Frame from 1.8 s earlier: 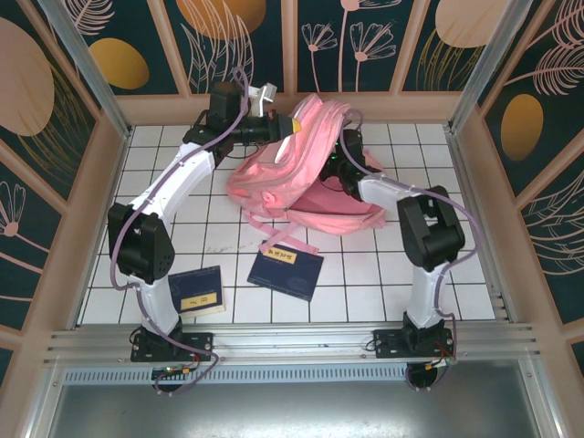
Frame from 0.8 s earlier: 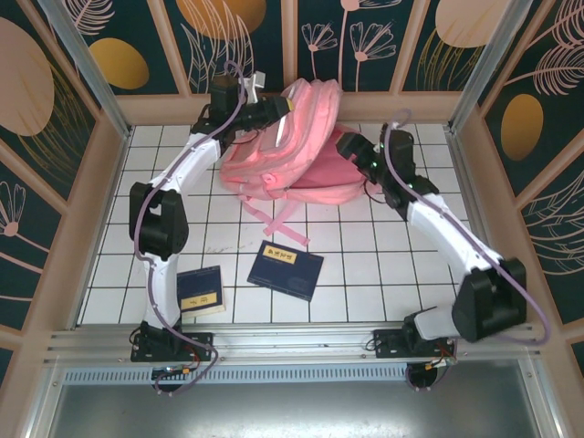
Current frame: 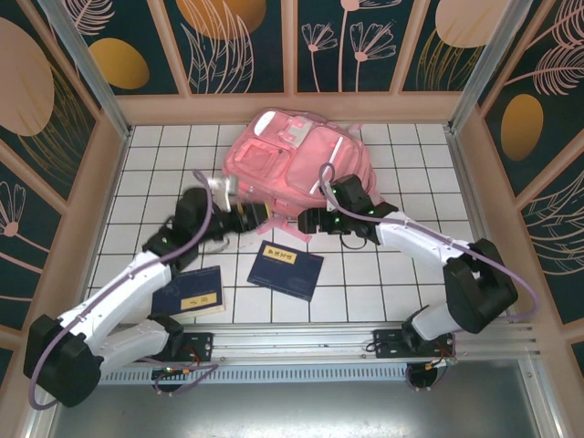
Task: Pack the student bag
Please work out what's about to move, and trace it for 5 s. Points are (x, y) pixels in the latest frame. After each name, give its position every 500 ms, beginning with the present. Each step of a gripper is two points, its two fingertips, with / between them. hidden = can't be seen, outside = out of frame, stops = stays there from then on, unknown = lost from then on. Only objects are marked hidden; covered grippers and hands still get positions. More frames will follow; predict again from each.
dark blue book with yellow label: (286, 271) (286, 271) (280, 276) (275, 273) (276, 276) (273, 266) (274, 241) (272, 233) (270, 232) (271, 231) (273, 228)
robot's left gripper: (255, 209)/(268, 207) (252, 280)/(266, 279) (252, 286)/(267, 282) (253, 286)/(269, 282) (252, 285)/(268, 281) (242, 270)/(259, 266) (243, 260)/(255, 248) (254, 239)/(255, 237) stops
robot's right gripper: (301, 223)/(323, 223) (295, 249)/(315, 249) (288, 269)/(307, 269) (277, 269)/(293, 274) (278, 269)/(287, 274) (283, 265)/(284, 265) (285, 241)/(285, 242) (284, 231)/(285, 232) (287, 224)/(294, 234) (280, 223)/(285, 234) (285, 223)/(287, 226)

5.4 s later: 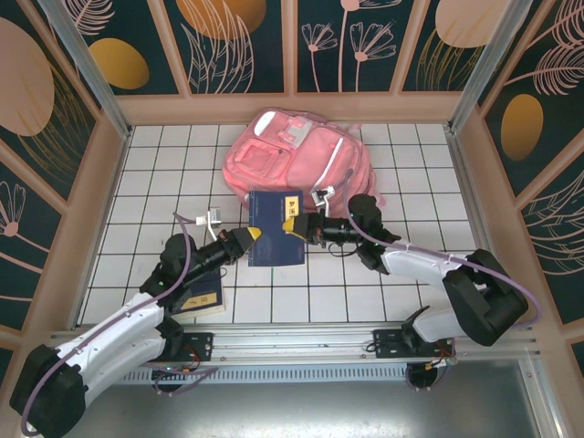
dark blue book with yellow label: (276, 229) (357, 202) (407, 200) (414, 211) (409, 214) (402, 217) (395, 220) (392, 218) (382, 207) (350, 186) hidden
robot's left gripper: (258, 233)/(259, 232) (263, 190)/(280, 186) (316, 159)/(339, 164) (315, 165)/(337, 173) (318, 168)/(341, 176) (325, 166)/(351, 175) (321, 173)/(340, 182) (331, 173)/(331, 173) (311, 139)/(312, 140) (286, 138)/(287, 138) (289, 138)/(290, 138)
robot's right gripper: (284, 227)/(285, 227) (355, 188)/(357, 190) (415, 199)/(416, 201) (414, 214)/(416, 216) (408, 214)/(410, 216) (404, 217)/(405, 219) (396, 220)/(398, 222) (396, 219)/(398, 221) (383, 206)/(384, 207) (355, 185)/(355, 186) (321, 164)/(322, 165)

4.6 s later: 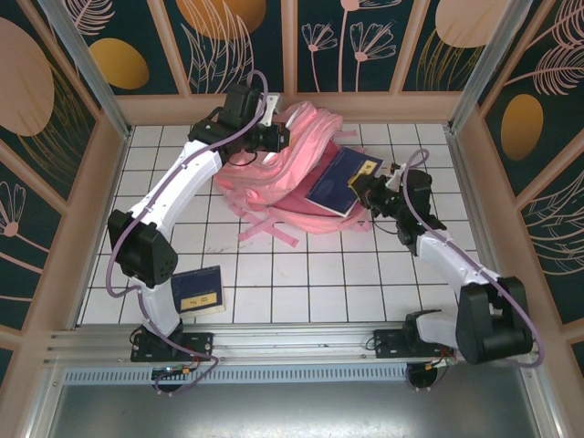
robot's left gripper: (286, 137)/(287, 137) (290, 138)/(290, 138) (288, 133)/(289, 133) (285, 128)/(285, 127) (278, 124)/(278, 124) (300, 164)/(307, 162) (249, 161)/(273, 159) (189, 280)/(214, 259) (193, 312)/(215, 286) (191, 315)/(215, 290) (187, 307)/(213, 284)
robot's right gripper: (350, 181)/(351, 183) (315, 159)/(315, 161) (278, 146)/(279, 148) (270, 137)/(279, 150) (309, 138)/(317, 150) (370, 147)/(383, 159) (325, 157)/(343, 162) (221, 227)/(236, 222) (197, 238)/(210, 233) (196, 252)/(209, 247) (198, 256)/(209, 252)

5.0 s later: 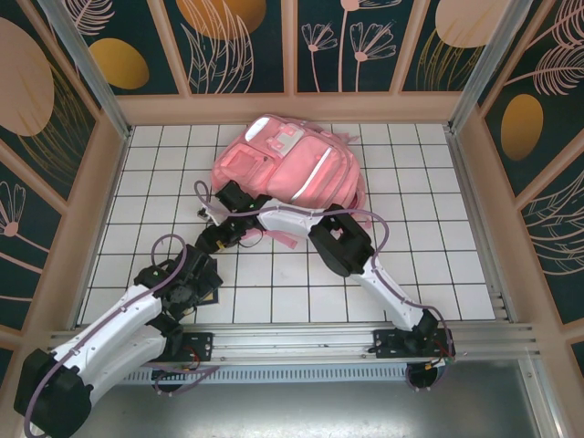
dark blue book with yellow label: (183, 286) (193, 279) (219, 273) (226, 271) stops
robot's left gripper: (187, 307)/(213, 284) (190, 303)/(217, 285) (207, 293)/(237, 282) (207, 283)/(233, 266) (199, 296)/(217, 272) (200, 294)/(218, 270) (203, 290)/(217, 271) (205, 288)/(215, 276) (206, 288)/(215, 279) (207, 288)/(213, 281) (209, 285)/(215, 278)
robot's right gripper: (198, 256)/(209, 252) (212, 265)/(221, 265) (241, 268)/(250, 269) (243, 255)/(256, 253) (234, 253)/(249, 251) (225, 262)/(240, 260) (227, 263)/(237, 269) (229, 254)/(242, 255) (235, 257)/(249, 255) (224, 266)/(236, 268) (228, 268)/(236, 271)

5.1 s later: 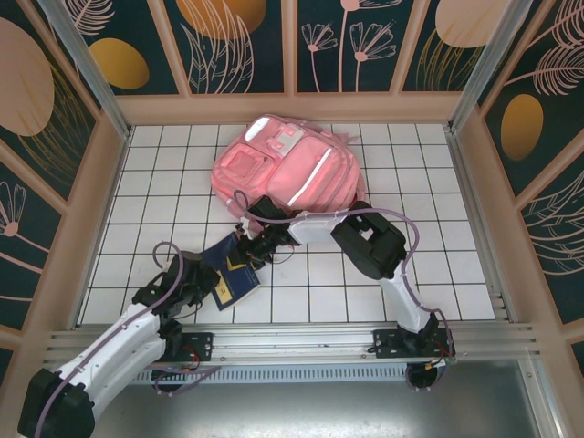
dark blue book with yellow label: (227, 272) (232, 269) (308, 189) (400, 188) (409, 199) (398, 206) (395, 203) (386, 193) (343, 185) hidden hidden
robot's left gripper: (209, 284)/(215, 278) (210, 282)/(216, 276) (217, 219)/(231, 214) (297, 164)/(324, 172) (301, 165)/(328, 176) (297, 187)/(323, 196) (315, 187)/(315, 187) (294, 158)/(294, 159) (269, 144)/(269, 144) stops
robot's right gripper: (229, 269)/(236, 271) (232, 269)/(234, 269) (289, 188)/(291, 189) (409, 189)/(411, 191) (407, 198)/(409, 199) (395, 207)/(396, 209) (391, 205)/(393, 206) (391, 194)/(392, 196) (335, 191)/(336, 193) (300, 165)/(301, 167) (272, 154)/(273, 156)

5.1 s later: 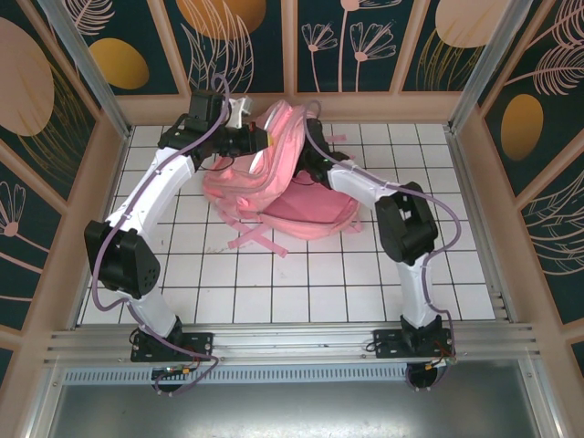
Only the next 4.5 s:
pink backpack: (280, 174) (279, 169) (278, 177) (276, 186) stops
robot's left gripper: (269, 141)/(269, 141) (266, 137)/(267, 137) (266, 147)/(267, 147) (287, 201)/(298, 201) (240, 216)/(262, 217) (219, 251)/(239, 245) (233, 252)/(251, 248) (250, 244)/(260, 242) (252, 242)/(254, 242) (251, 245)/(251, 245)
robot's right gripper: (266, 153)/(268, 155) (251, 146)/(268, 161) (285, 158)/(305, 169) (353, 168)/(373, 180) (314, 185)/(334, 186) (292, 184)/(310, 195) (288, 189)/(306, 200) (292, 194)/(308, 204) stops

